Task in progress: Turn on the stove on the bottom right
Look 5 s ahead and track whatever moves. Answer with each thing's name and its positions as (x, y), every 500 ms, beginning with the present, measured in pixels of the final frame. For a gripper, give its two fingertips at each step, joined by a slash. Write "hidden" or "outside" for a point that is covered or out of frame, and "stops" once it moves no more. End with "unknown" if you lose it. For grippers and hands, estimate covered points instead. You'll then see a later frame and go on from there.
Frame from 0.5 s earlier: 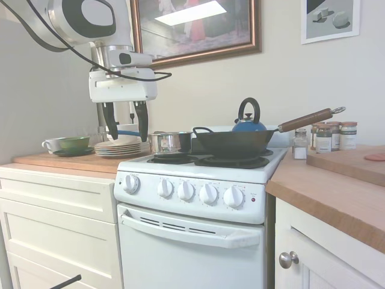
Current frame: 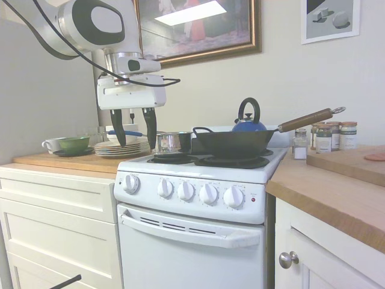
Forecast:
gripper: (149, 143)/(126, 142) (171, 161)/(146, 159) (192, 169)/(165, 168) (199, 177)/(183, 176) (202, 180)/(198, 181) (208, 179)/(208, 179) (221, 185)/(221, 185) (223, 182)/(223, 182) (222, 184)/(222, 184) (225, 181)/(225, 181) (231, 181)/(231, 181)

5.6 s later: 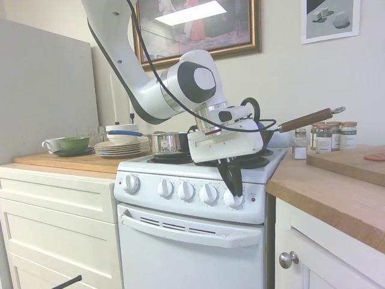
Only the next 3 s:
gripper: (235, 190)/(235, 190) (232, 187)/(232, 187) (219, 190)/(219, 190) (221, 195)/(221, 195) (225, 204)/(225, 204) (214, 199)/(214, 199) (190, 180)/(190, 180)

